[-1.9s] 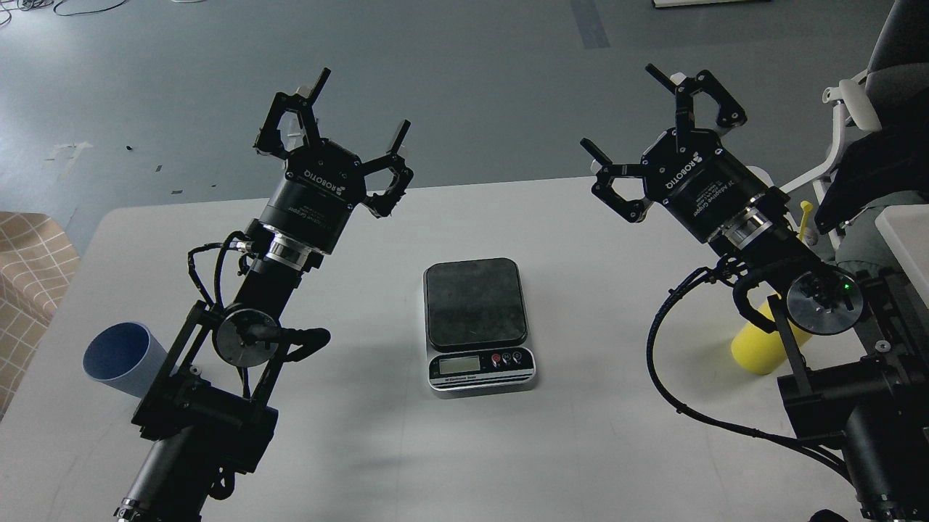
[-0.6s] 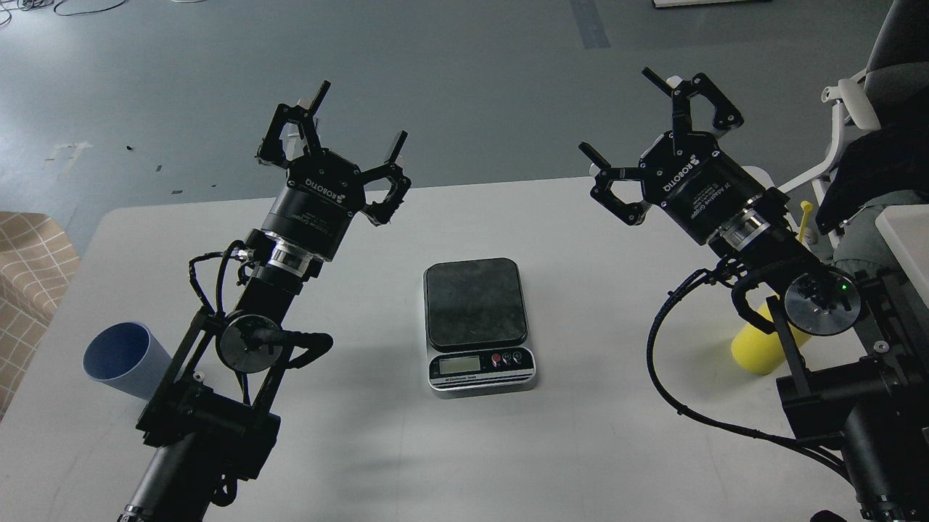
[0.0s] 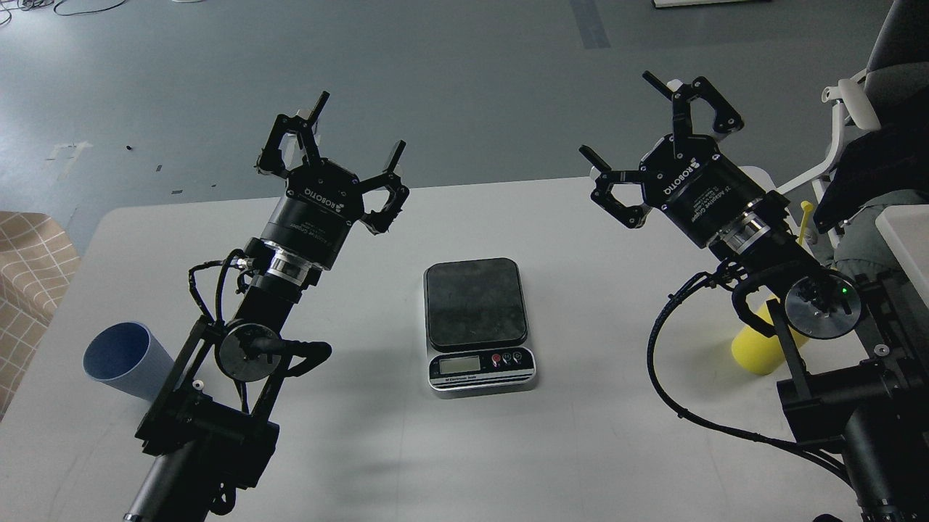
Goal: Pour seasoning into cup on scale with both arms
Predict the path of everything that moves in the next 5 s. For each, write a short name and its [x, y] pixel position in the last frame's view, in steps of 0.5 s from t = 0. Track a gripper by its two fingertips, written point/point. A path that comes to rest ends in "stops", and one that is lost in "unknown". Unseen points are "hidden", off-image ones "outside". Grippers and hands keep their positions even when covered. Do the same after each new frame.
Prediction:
robot's left gripper: [326, 97]/[396, 141] [326, 101]/[395, 145] [328, 93]/[398, 138] outside/[313, 39] [166, 4]/[172, 53] [119, 195]/[78, 204] [88, 288]/[32, 288] [99, 322]/[41, 315] [113, 342]/[57, 338] [115, 330]/[65, 327] [132, 320]/[95, 316]
robot's right gripper: [648, 78]/[589, 144] [649, 83]/[589, 148] [647, 84]/[588, 149] [648, 91]/[591, 155] [649, 92]/[591, 157] [654, 103]/[596, 165] [651, 117]/[595, 178] [652, 117]/[596, 179] [652, 123]/[596, 184] [654, 126]/[598, 187] [654, 131]/[599, 192]

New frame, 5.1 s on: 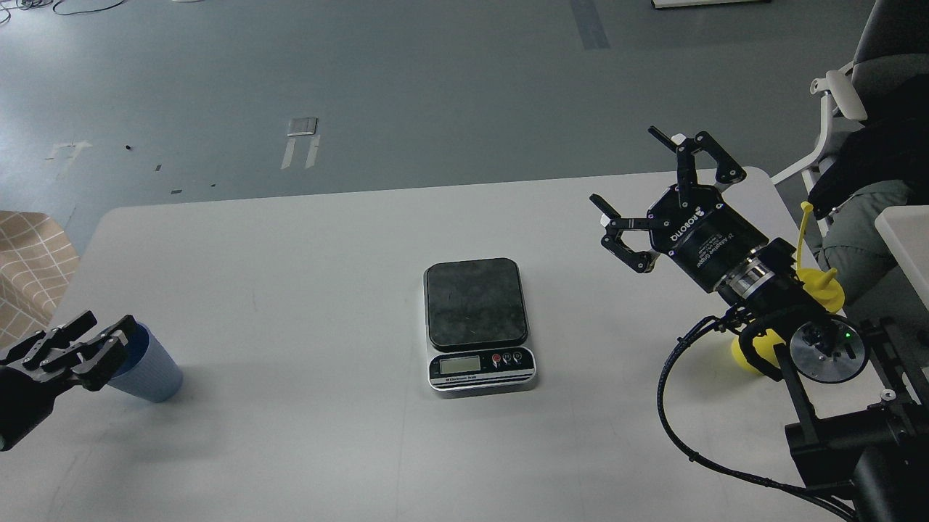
blue ribbed cup: [133, 362] [133, 362] [133, 362] [133, 362] [134, 362] [139, 362] [136, 361] [131, 360] [146, 302] [299, 254] [358, 250]
robot's left gripper: [132, 321]/[95, 317] [126, 320]/[89, 316] [120, 329]/[83, 324] [116, 341]/[88, 337] [111, 341]/[93, 338] [106, 340]/[98, 339] [106, 352]/[106, 352] [98, 344]/[98, 344] [114, 277]/[114, 277] [258, 220]/[258, 220] [377, 211]/[377, 211]
robot's right gripper: [654, 132]/[599, 192] [654, 136]/[599, 196] [653, 140]/[598, 200] [652, 144]/[598, 203] [652, 147]/[598, 206] [652, 150]/[599, 209] [653, 148]/[599, 208] [653, 149]/[599, 208] [652, 150]/[599, 210] [652, 159]/[600, 218] [653, 161]/[601, 220]

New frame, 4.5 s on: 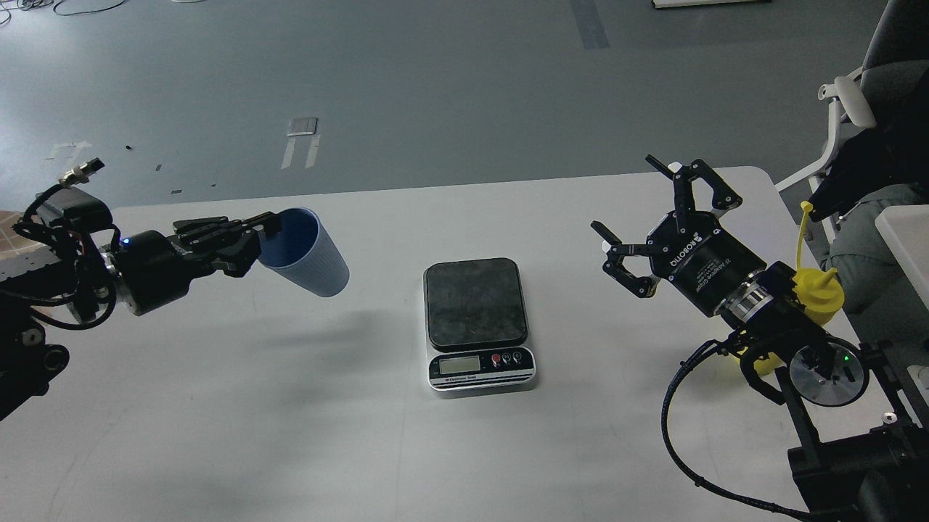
blue ribbed cup: [303, 252] [360, 250] [417, 248] [463, 246] [468, 256] [470, 265] [469, 265] [473, 268] [478, 272] stops
robot's left gripper: [263, 221]/[263, 221] [380, 210]/[380, 210] [435, 217]/[435, 217] [448, 212]/[448, 212] [463, 229]/[463, 229] [459, 232]/[459, 232] [457, 232]/[457, 232] [463, 239]/[460, 236] [491, 250]/[459, 220] [469, 114]/[435, 119] outside
robot's right gripper: [652, 159]/[600, 218] [653, 161]/[601, 219] [655, 159]/[603, 217] [656, 158]/[604, 217] [660, 157]/[607, 215] [661, 156]/[608, 215] [661, 158]/[608, 216] [662, 158]/[608, 217] [661, 161]/[608, 219] [666, 155]/[611, 214] [685, 118]/[622, 180]

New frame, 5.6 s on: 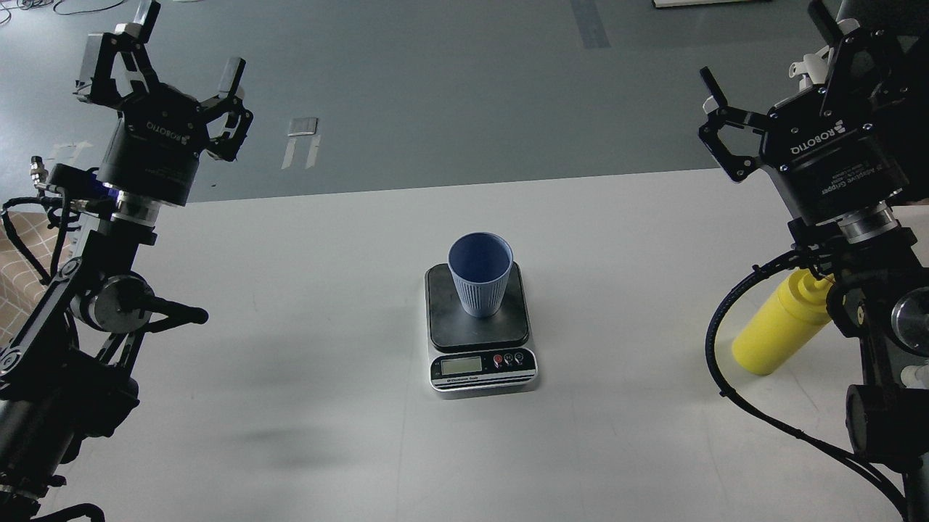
robot's left gripper: [157, 2]/[238, 54] [60, 77]/[146, 118] [62, 96]/[147, 134] [76, 99]/[159, 137] [73, 110]/[156, 148] [72, 114]/[154, 152] [68, 105]/[154, 143] [57, 98]/[146, 136] [59, 96]/[148, 134] [62, 99]/[152, 138] [66, 98]/[156, 137]
robot's right gripper: [807, 9]/[706, 70] outside outside/[916, 158] [898, 239]/[804, 264] [853, 293]/[773, 313] [888, 330]/[808, 340] [878, 331]/[801, 340] [853, 303]/[779, 315] [830, 292]/[759, 304] [825, 283]/[756, 294] [819, 280]/[752, 291]

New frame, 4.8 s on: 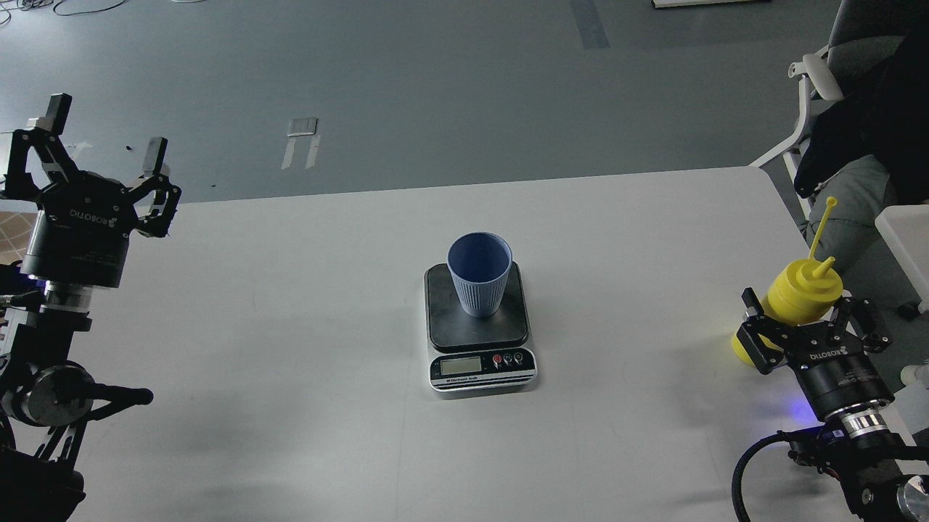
yellow squeeze bottle: [787, 310] [782, 304] [790, 306] [781, 296] [755, 145] [668, 135] [583, 126] [543, 129] [523, 148] [548, 127] [640, 113]
robot's left gripper: [64, 98]/[154, 137] [70, 106]/[159, 145] [68, 105]/[156, 145] [45, 96]/[139, 135] [61, 100]/[153, 137] [53, 98]/[147, 134] [29, 95]/[128, 130] [21, 94]/[122, 128] [7, 90]/[110, 124] [6, 90]/[109, 124] [19, 94]/[120, 129]
robot's right gripper: [823, 277]/[754, 289] [797, 270]/[749, 281] [779, 288]/[779, 288] [775, 259]/[775, 259] [710, 127]/[710, 127] [608, 132]/[608, 132] [537, 134]/[537, 134] [499, 138]/[499, 138] [479, 160]/[479, 160] [505, 129]/[505, 129] [600, 90]/[600, 90]

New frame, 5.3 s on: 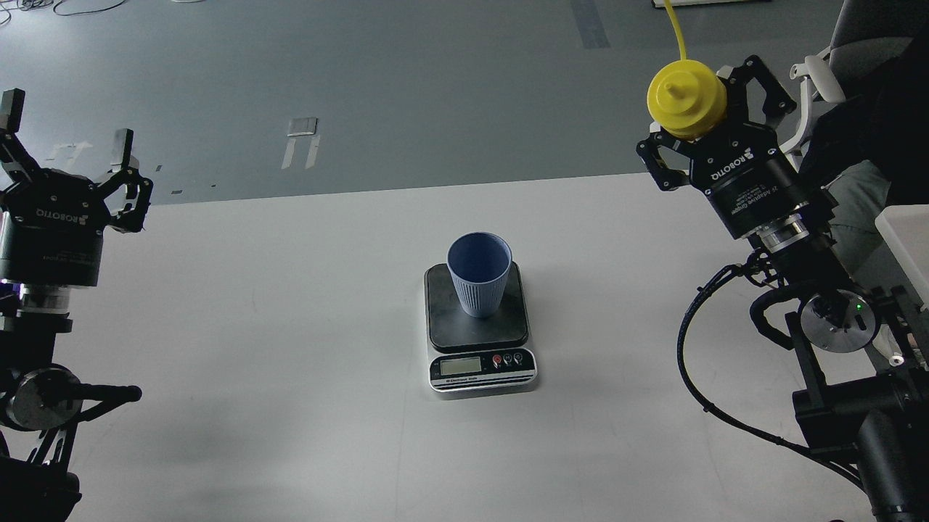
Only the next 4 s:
yellow squeeze bottle: [692, 104] [728, 177] [742, 249] [766, 271] [776, 283] [781, 289] [786, 296] stops
robot's left gripper: [19, 94]/[119, 129] [27, 95]/[125, 132] [41, 103]/[137, 139] [36, 96]/[135, 134] [24, 93]/[126, 132] [27, 99]/[129, 137] [31, 100]/[133, 138] [4, 25]/[121, 71] outside
robot's right gripper: [676, 72]/[676, 72] [710, 208]/[710, 208] [728, 221]/[728, 221] [757, 254]/[741, 258] [821, 255]/[749, 267] [833, 289]/[761, 299] outside/[855, 316] outside outside

